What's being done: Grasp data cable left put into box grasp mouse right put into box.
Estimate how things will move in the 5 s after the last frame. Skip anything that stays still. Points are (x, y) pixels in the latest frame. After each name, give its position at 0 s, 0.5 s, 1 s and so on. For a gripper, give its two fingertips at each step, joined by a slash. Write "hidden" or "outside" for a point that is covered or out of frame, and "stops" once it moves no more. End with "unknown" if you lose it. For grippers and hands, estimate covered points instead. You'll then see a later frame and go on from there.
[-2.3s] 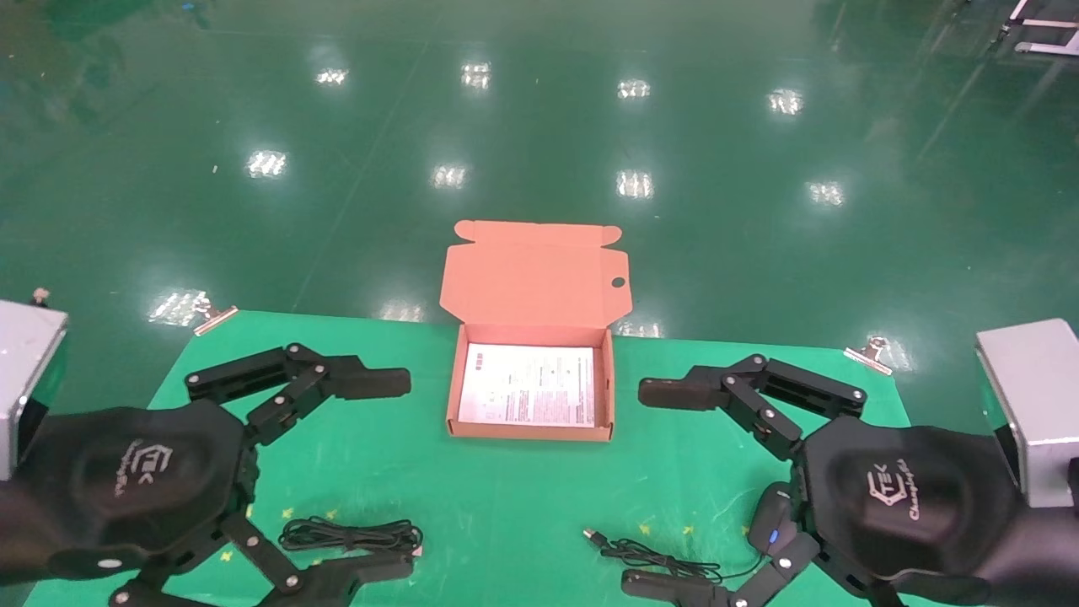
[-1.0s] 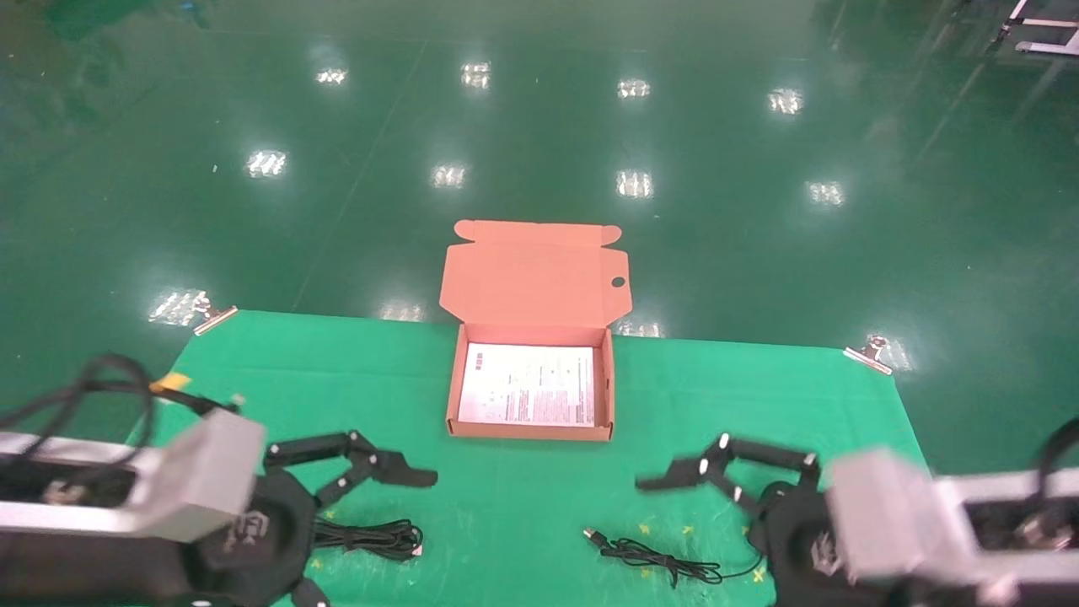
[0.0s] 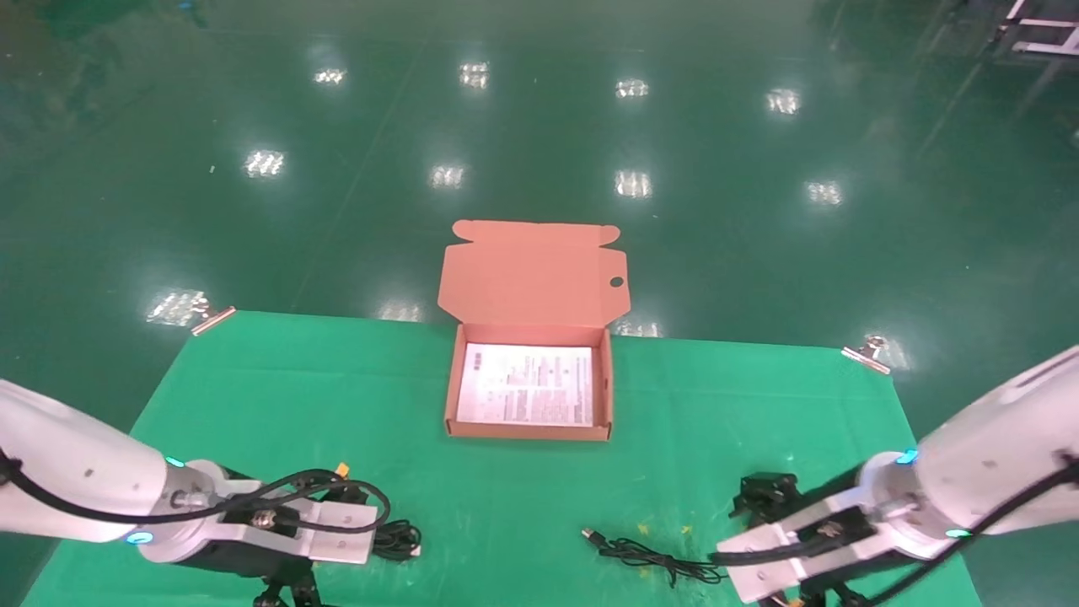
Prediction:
black coiled data cable: (351, 536) (351, 536) (351, 536) (351, 537) (351, 537) (350, 527) (349, 475) (348, 423) (356, 345) (397, 228) (383, 220)
black wired mouse: (774, 518) (774, 518) (774, 518) (774, 518) (774, 518) (771, 510) (754, 473) (738, 436) (687, 356) (576, 242) (562, 257)
robot's left gripper: outside/(359, 533) outside/(354, 536) (348, 585)/(353, 517) (342, 578)/(347, 511) (341, 578)/(345, 514) (344, 570)/(348, 523) (348, 557)/(349, 538) (346, 528)/(347, 520) (349, 377)/(349, 369) (392, 245)/(391, 236) (377, 237)/(376, 229)
robot's right gripper: outside/(741, 539) outside/(716, 541) outside/(689, 536) outside/(682, 537) (697, 605)/(681, 539) (693, 598)/(681, 550) (687, 582)/(683, 565) (694, 531)/(693, 526) (676, 310)/(676, 306) (563, 161)/(563, 156) (531, 154)/(531, 149)

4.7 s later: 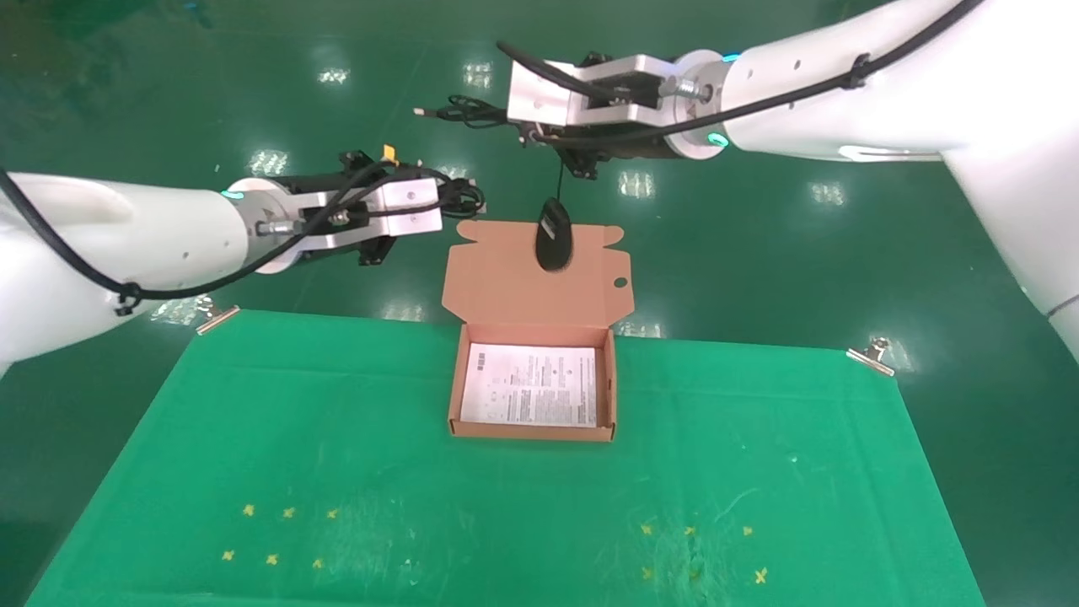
black coiled data cable: (413, 197) (362, 234) (309, 252) (305, 251) (305, 251) (305, 251) (346, 271) (415, 303) (477, 332) (513, 351) (548, 369)
black wired mouse: (553, 234) (568, 271) (551, 336) (533, 376) (521, 386) (509, 396) stops
robot's left gripper: (396, 226)/(395, 217) (349, 256)/(348, 248) (294, 273)/(293, 264) (293, 273)/(291, 265) (293, 273)/(291, 265) (292, 273)/(291, 265) (307, 280)/(307, 271) (381, 307)/(380, 299) (471, 344)/(472, 337) (521, 372)/(521, 365) (524, 381)/(525, 373)
robot's right gripper: (541, 142)/(541, 137) (534, 184)/(534, 180) (518, 261)/(518, 257) (490, 314)/(490, 310) (524, 363)/(525, 360) (538, 372)/(539, 369) (541, 370)/(542, 363) (575, 365)/(579, 342) (644, 372)/(654, 325) (717, 385)/(732, 318) (727, 382)/(744, 313)

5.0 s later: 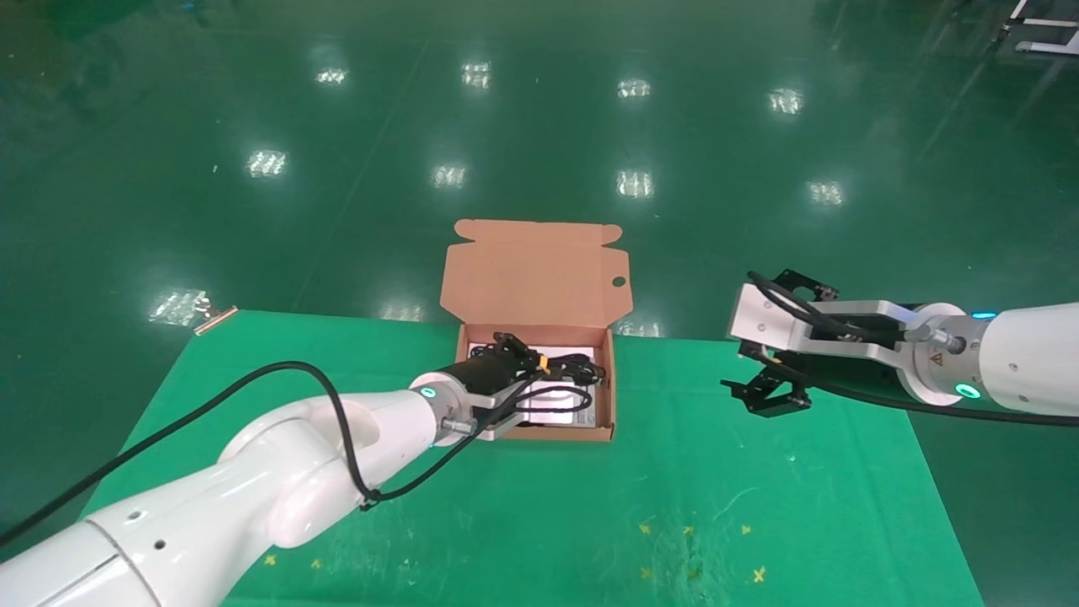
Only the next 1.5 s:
black coiled data cable: (548, 369) (529, 391) stops
robot's left gripper: (524, 381)/(525, 373) (522, 357)/(521, 333) (504, 343)/(491, 297) (490, 416)/(465, 360)
robot's right gripper: (727, 382)/(744, 313) (729, 317)/(747, 245) (722, 292)/(744, 216) (673, 379)/(696, 306)

